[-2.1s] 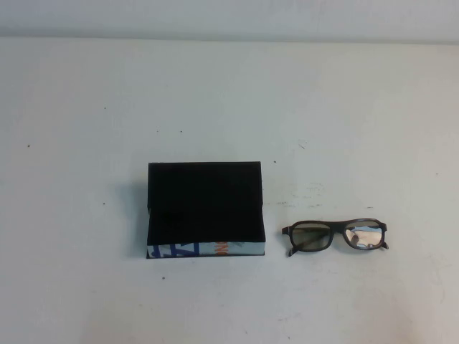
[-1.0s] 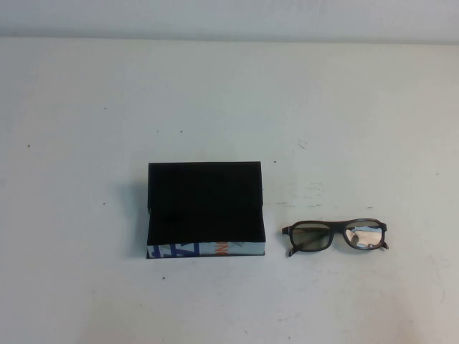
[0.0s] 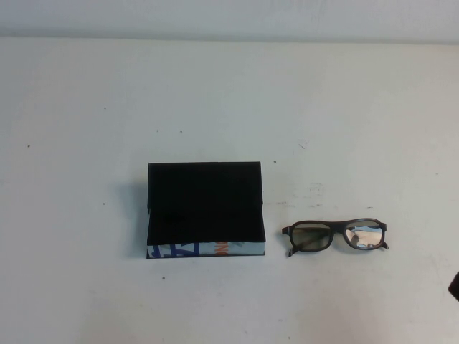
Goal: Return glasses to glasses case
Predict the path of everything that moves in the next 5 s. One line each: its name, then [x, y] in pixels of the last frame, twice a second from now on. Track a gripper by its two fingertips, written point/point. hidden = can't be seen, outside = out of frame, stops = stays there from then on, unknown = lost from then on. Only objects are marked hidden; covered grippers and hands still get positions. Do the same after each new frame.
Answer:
dark-framed glasses: [335, 236] [335, 236] [335, 236] [335, 236] [335, 236] [335, 236] [328, 233] [318, 228] [307, 223] [207, 221] [205, 221]
robot's right gripper: outside [417, 266]/[417, 266] [352, 245]/[352, 245] [350, 247]/[347, 223] [337, 238]/[333, 215] [335, 245]/[331, 223] [335, 242]/[331, 224] [340, 244]/[338, 235] [307, 229]/[307, 225] [206, 222]/[205, 218] [205, 221]/[204, 217]

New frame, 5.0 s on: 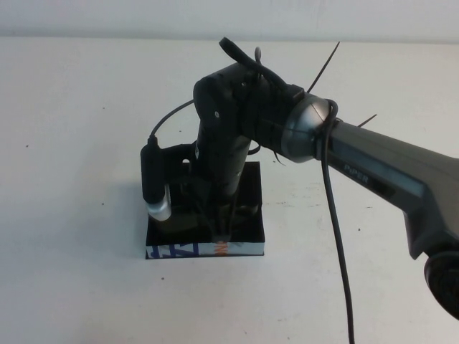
robot's left gripper: outside outside outside outside outside outside outside [6, 253]/[6, 253] [147, 269]/[147, 269] [177, 256]/[177, 256] [193, 257]/[193, 257]
robot's right gripper: [205, 221]/[204, 217] [206, 225]/[206, 221] [206, 231]/[205, 227] [205, 232]/[203, 215] [213, 165]/[219, 154] [217, 156]/[217, 156] [225, 151]/[225, 151] [250, 136]/[250, 136] [256, 139]/[256, 139] [260, 129]/[260, 129] [240, 124]/[240, 124]

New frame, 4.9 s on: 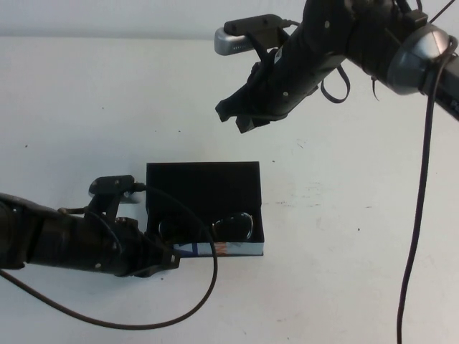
black glasses case: [205, 210] [205, 205] [205, 205] [205, 205] [204, 211] [203, 221] [203, 227] stops
robot's left gripper: [194, 259]/[194, 259] [194, 252]/[194, 252] [195, 252]/[195, 252] [195, 252]/[195, 252] [195, 252]/[195, 252] [194, 252]/[194, 252] [178, 265]/[178, 265] [126, 183]/[126, 183] outside outside outside
robot's right gripper: [243, 125]/[243, 125] [233, 122]/[233, 122] [227, 147]/[227, 147] [228, 154]/[228, 154] [220, 162]/[220, 162] [215, 178]/[215, 178] [221, 231]/[221, 231] [227, 189]/[227, 189] [318, 170]/[318, 170] [405, 211]/[405, 211] [396, 256]/[396, 256]

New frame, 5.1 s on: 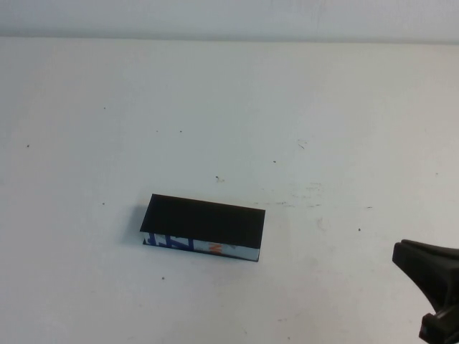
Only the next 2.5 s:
robot's right gripper: [398, 251]/[398, 251] outside outside stops

